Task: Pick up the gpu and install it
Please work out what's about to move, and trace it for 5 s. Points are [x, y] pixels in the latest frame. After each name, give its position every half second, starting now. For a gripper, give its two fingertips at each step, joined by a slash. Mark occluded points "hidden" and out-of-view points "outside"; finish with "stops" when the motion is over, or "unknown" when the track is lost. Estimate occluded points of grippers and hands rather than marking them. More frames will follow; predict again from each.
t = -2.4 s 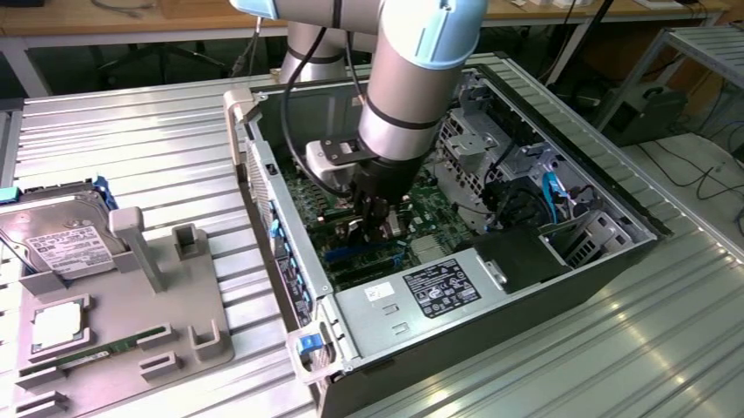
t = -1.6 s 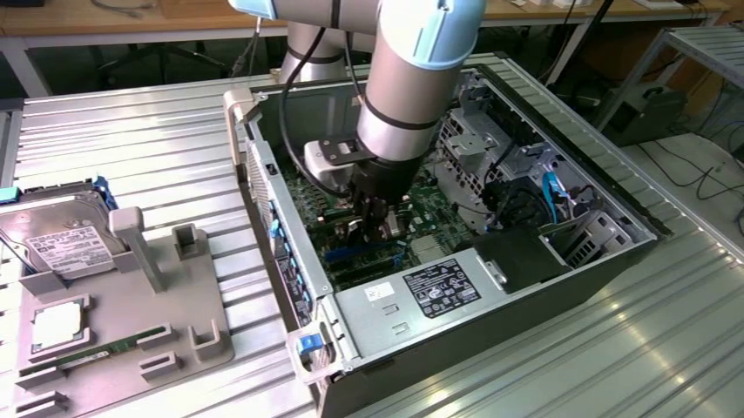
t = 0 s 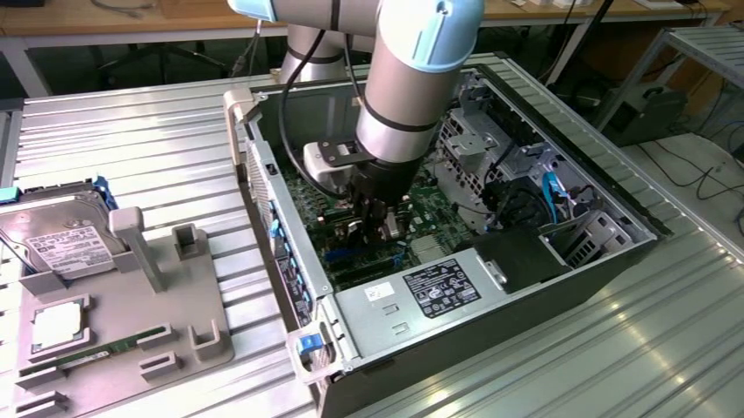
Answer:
gripper: [358, 233]/[363, 244] [357, 233]/[362, 244] [357, 233]/[362, 244] [357, 234]/[362, 245] [357, 234]/[362, 245] [356, 236]/[361, 247] [353, 238]/[358, 249] [354, 224]/[362, 240] [357, 208]/[365, 223] [359, 197]/[367, 213] [360, 199]/[365, 210]

